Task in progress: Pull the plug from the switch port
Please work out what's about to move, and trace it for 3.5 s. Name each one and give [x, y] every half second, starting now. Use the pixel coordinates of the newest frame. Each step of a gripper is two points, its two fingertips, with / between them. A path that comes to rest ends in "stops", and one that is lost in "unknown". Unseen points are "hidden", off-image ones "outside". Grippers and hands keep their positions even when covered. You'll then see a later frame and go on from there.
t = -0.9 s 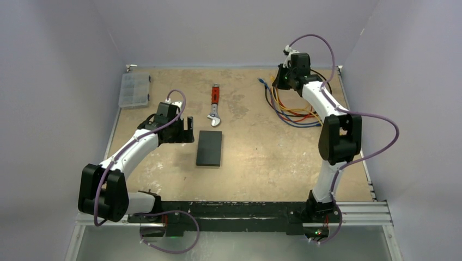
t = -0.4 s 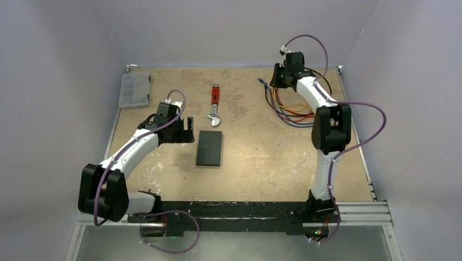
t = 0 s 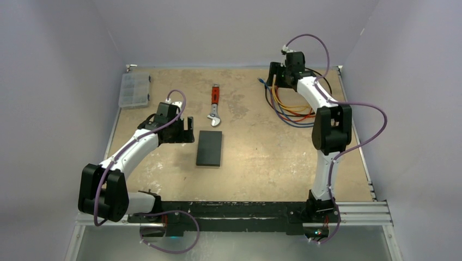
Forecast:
robot's left gripper: [176, 140]/[194, 140] [176, 140]/[194, 140] [182, 124]/[201, 122] [171, 117]/[190, 113] [148, 124]/[169, 117] [152, 130]/[174, 127] [154, 123]/[175, 122] [155, 122]/[176, 122]
robot's right gripper: [267, 83]/[282, 84] [268, 82]/[285, 83] [271, 96]/[289, 97] [287, 107]/[306, 111] [307, 111]/[325, 121] [306, 111]/[326, 119] [298, 112]/[319, 115] [298, 111]/[319, 114]

